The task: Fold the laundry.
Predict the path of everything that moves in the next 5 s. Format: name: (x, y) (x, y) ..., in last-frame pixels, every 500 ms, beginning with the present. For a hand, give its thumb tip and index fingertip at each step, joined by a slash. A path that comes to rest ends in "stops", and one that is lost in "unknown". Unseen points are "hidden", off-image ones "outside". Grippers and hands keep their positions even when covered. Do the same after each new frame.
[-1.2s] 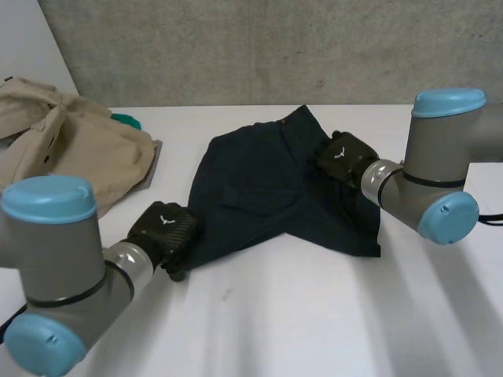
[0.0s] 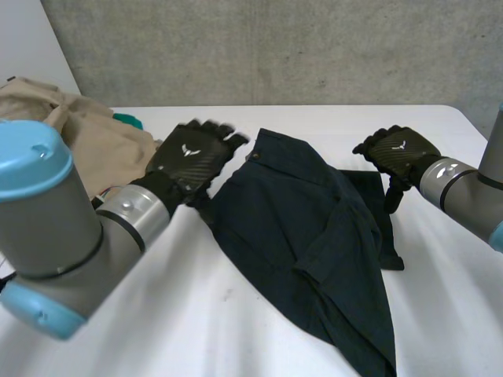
dark navy shorts: (308, 234) (308, 234) (302, 229) (283, 219) (261, 207) (239, 196) (249, 204) (267, 216) (284, 229) (282, 194) (273, 140)
left black robot hand: (209, 220)/(246, 140) (199, 232)/(226, 180) (206, 214)/(226, 183) (195, 195)/(212, 171) (179, 178)/(193, 157) (163, 161)/(175, 143) (181, 180)/(203, 148) (208, 209)/(242, 158) (235, 238)/(281, 168) (249, 168)/(275, 126) (258, 126)/(272, 101)
right black robot hand: (389, 210)/(354, 151) (387, 220)/(352, 161) (387, 222)/(353, 166) (391, 223)/(357, 167) (395, 223)/(361, 168) (399, 224)/(365, 169) (401, 237)/(362, 181) (402, 254)/(358, 196) (403, 270)/(354, 211) (390, 227)/(361, 191) (382, 201)/(365, 179)

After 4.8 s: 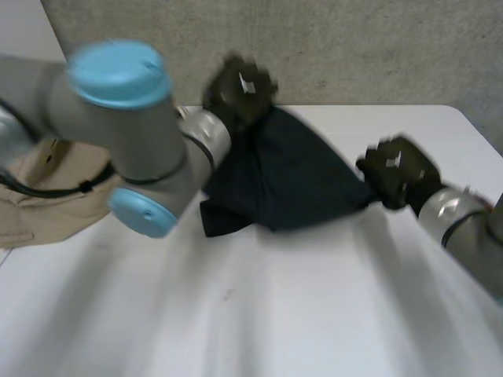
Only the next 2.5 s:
dark navy shorts: (280, 173) (263, 90) (265, 200) (266, 208) (266, 206) (266, 202)
left black robot hand: (258, 126)/(272, 101) outside (176, 75)/(174, 2) (178, 259)/(203, 187) (190, 304)/(210, 259) (192, 278)/(209, 248)
right black robot hand: (382, 201)/(365, 179) outside (365, 83)/(364, 3) (392, 232)/(349, 181) (376, 259)/(346, 227) (371, 248)/(349, 226)

